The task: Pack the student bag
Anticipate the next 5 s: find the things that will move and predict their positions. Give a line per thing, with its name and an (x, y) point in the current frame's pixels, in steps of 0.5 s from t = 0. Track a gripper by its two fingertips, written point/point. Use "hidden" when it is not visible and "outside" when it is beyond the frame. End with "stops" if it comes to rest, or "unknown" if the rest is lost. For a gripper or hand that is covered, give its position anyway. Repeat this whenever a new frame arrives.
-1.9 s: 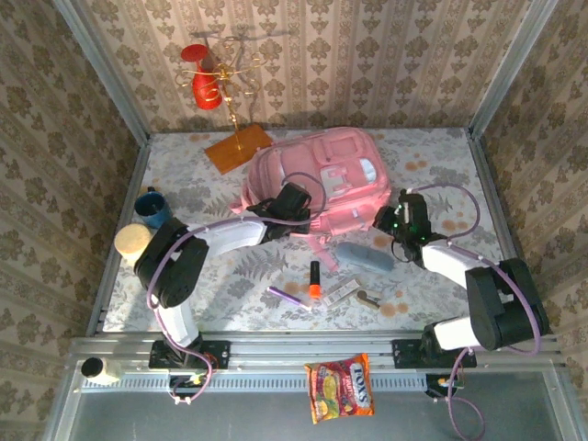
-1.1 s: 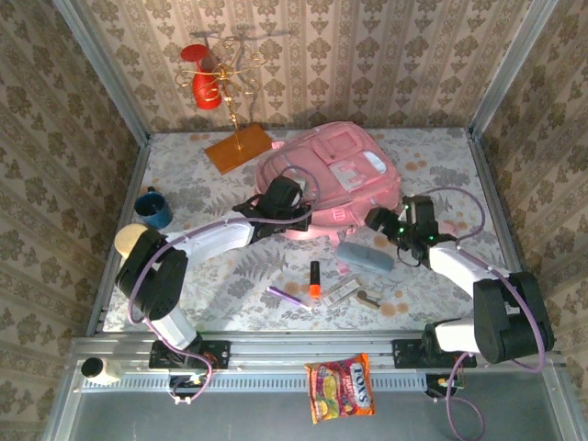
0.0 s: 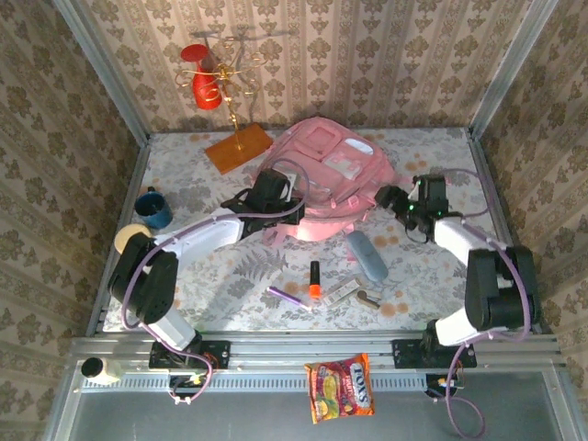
robot's left gripper: (302, 207)/(302, 208) (317, 208)/(317, 208) (315, 210)/(316, 210) (278, 206)/(279, 206) (296, 201)/(297, 201) (307, 202)/(308, 202) (288, 198)/(289, 198) (295, 196)/(296, 196) (312, 193)/(312, 192) (314, 196)/(315, 196) (288, 193)/(289, 193)
robot's right gripper: (377, 197)/(394, 212) (347, 212)/(360, 225) (361, 214)/(361, 214) (381, 197)/(382, 199) (362, 209)/(381, 223) (355, 224)/(364, 230) (388, 204)/(388, 205) (380, 194)/(389, 202) (351, 198)/(372, 206) (339, 205)/(351, 211) (358, 205)/(358, 206)

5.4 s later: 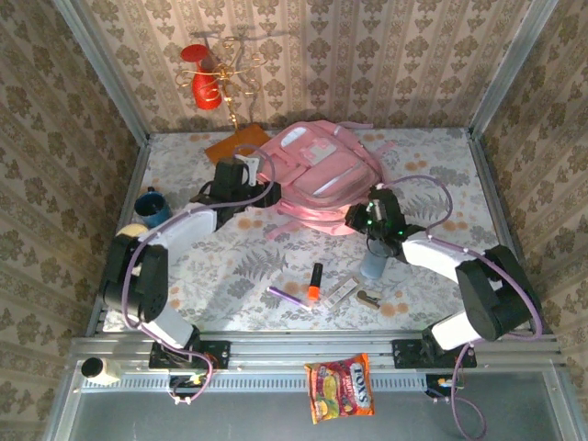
pink backpack: (322, 175) (313, 176) (313, 176) (316, 177) (318, 178) (319, 179) (319, 181) (323, 179) (332, 185) stops
blue-grey glasses case: (378, 253) (378, 253) (378, 253) (377, 253) (376, 253) (378, 228) (343, 175) (324, 169) (332, 177) stops
robot's left gripper: (262, 187)/(279, 188) (303, 191)/(317, 214) (317, 190)/(323, 204) (304, 171)/(305, 171) (299, 164)/(300, 164) (300, 164)/(301, 164) (307, 156)/(307, 156) (310, 149)/(311, 149) (311, 156)/(312, 156) stops
robot's right gripper: (349, 213)/(349, 214) (339, 215)/(339, 215) (338, 216)/(339, 217) (342, 225)/(358, 229) (363, 247)/(393, 254) (379, 219)/(397, 224) (340, 172)/(352, 182) (323, 161)/(343, 179) (330, 232)/(361, 231) (333, 272)/(362, 267) (324, 305)/(351, 303)

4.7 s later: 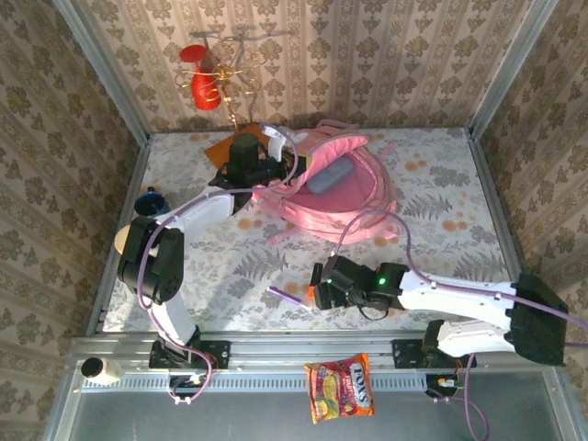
pink backpack: (332, 185) (332, 185) (332, 185) (331, 185) (330, 185) (326, 181) (324, 180) (324, 179) (325, 177) (329, 176) (333, 172)
clear plastic case with label: hidden hidden (341, 293) hidden (353, 183) (331, 175) (327, 176) hidden hidden hidden hidden
robot's left gripper: (309, 157)/(309, 157) (310, 159)/(310, 159) (310, 160)/(311, 160) (310, 160)/(311, 160) (311, 152)/(312, 153) (315, 147)/(316, 147) (314, 146)/(314, 146) (319, 175)/(329, 181) (252, 188)/(270, 182) (270, 198)/(281, 191) (284, 191)/(286, 190)
robot's right gripper: (322, 295)/(349, 289) (322, 293)/(349, 296) (331, 286)/(353, 288) (336, 266)/(349, 267) (350, 172)/(359, 181) (324, 167)/(331, 176) (321, 166)/(340, 181) (354, 187)/(378, 197) (331, 217)/(354, 220) (341, 216)/(365, 218) (355, 211)/(381, 210)

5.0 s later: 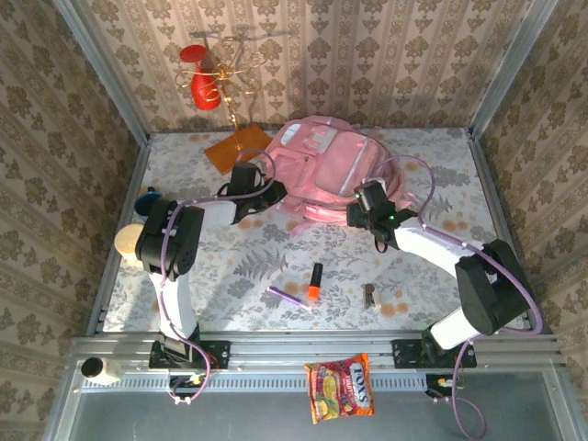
pink backpack: (333, 172) (336, 174) (336, 175) (336, 175) (335, 176) (327, 177) (319, 179) (316, 179) (315, 179) (312, 181) (309, 182)
robot's left gripper: (284, 191)/(286, 190) (292, 199)/(292, 199) (299, 203)/(299, 203) (299, 203)/(299, 203) (299, 203)/(299, 203) (292, 202)/(292, 202) (283, 202)/(283, 202) (261, 195)/(277, 198) (315, 205)/(322, 224) (322, 213)/(322, 213) (313, 211)/(313, 211)
robot's right gripper: (355, 211)/(381, 210) (321, 224)/(344, 222) (314, 229)/(330, 230) (310, 222)/(322, 225) (317, 216)/(320, 217) (335, 218)/(336, 218) (348, 219)/(349, 219) (346, 214)/(347, 214) (341, 217)/(341, 218) (349, 221)/(349, 221) (346, 218)/(347, 218)

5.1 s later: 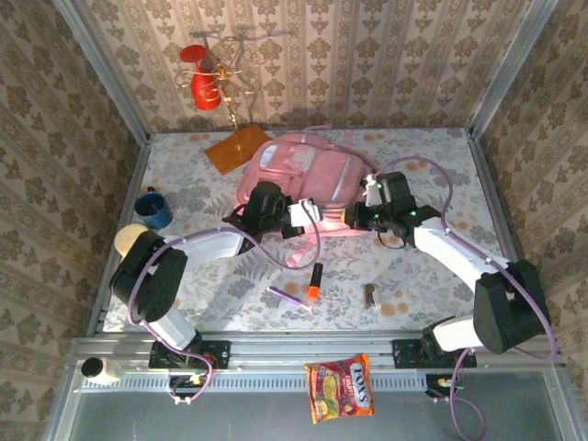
pink backpack: (309, 183) (309, 183) (310, 183) (310, 183) (310, 182) (304, 185) (307, 190) (307, 192) (305, 193) (303, 193) (296, 191)
robot's left gripper: (313, 211)/(313, 211) (304, 210)/(304, 211) (305, 211)/(305, 212) (304, 211)/(305, 211) (306, 210)/(306, 210) (303, 211)/(304, 211) (294, 200)/(302, 223) (328, 211)/(329, 221) (321, 214)/(322, 218) (314, 212)/(314, 216) (304, 212)/(305, 216)
robot's right gripper: (347, 217)/(348, 217) (357, 215)/(358, 215) (327, 234)/(339, 232) (327, 224)/(337, 223) (344, 219)/(345, 219) (357, 214)/(358, 214) (355, 223)/(356, 222) (346, 226)/(346, 226) (354, 223)/(355, 223) (354, 217)/(355, 217) (369, 204)/(370, 204)

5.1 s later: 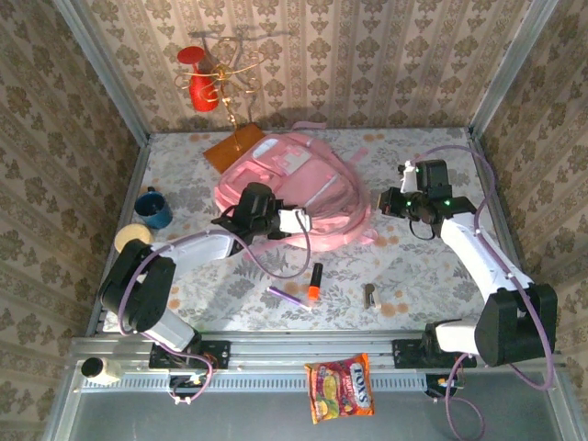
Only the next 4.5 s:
pink backpack: (295, 190) (286, 191) (281, 192) (280, 192) (279, 192) (276, 192) (275, 193) (275, 196) (277, 199) (279, 201)
robot's left gripper: (300, 212)/(300, 216) (292, 215)/(293, 220) (302, 204)/(312, 235) (309, 210)/(318, 233) (300, 220)/(306, 232) (299, 221)/(300, 223) (295, 217)/(296, 219) stops
robot's right gripper: (379, 202)/(380, 202) (355, 207)/(365, 207) (345, 215)/(348, 216) (341, 227)/(342, 227) (344, 223)/(351, 222) (327, 218)/(336, 216) (323, 222)/(332, 219) (313, 223)/(320, 217) (305, 223)/(310, 219) (315, 224)/(315, 224)

